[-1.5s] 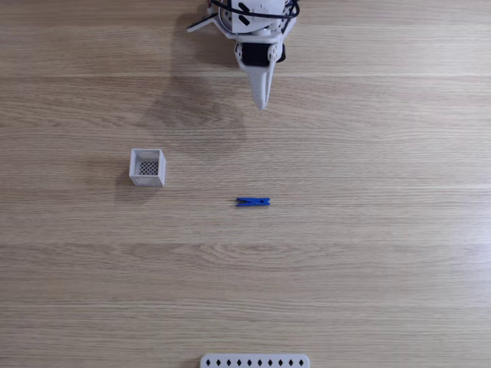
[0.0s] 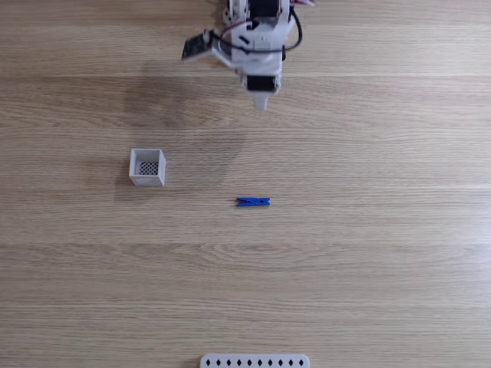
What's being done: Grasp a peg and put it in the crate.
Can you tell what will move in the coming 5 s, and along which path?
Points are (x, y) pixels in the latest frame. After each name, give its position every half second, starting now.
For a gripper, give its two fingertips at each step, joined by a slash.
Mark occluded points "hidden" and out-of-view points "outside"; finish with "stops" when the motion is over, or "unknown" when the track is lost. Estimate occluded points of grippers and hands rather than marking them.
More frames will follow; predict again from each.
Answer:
blue clothes peg: (253, 202) (253, 202) (253, 202) (254, 196) (256, 190) (257, 184) (191, 153) (122, 146) (141, 159) (144, 165) (146, 167)
gripper: (262, 112)/(262, 112) (246, 150)/(246, 150) (264, 185)/(265, 196) (263, 185)/(265, 199) (262, 191)/(263, 204) (265, 178)/(267, 181) (196, 152)/(198, 154) (130, 148)/(133, 150) (147, 158)/(151, 160) (150, 156)/(158, 161) (146, 152)/(147, 153)

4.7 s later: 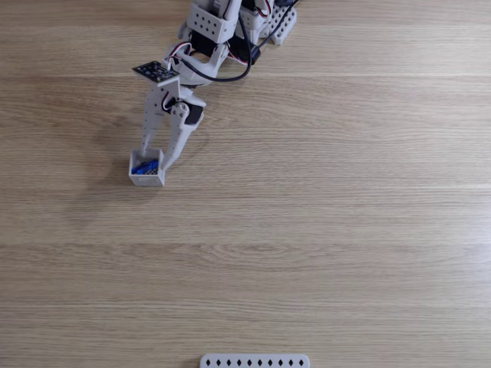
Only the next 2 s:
gripper: (149, 156)/(163, 165) (159, 153)/(159, 153) (244, 126)/(244, 126) (262, 103)/(262, 103) (262, 109)/(262, 109)

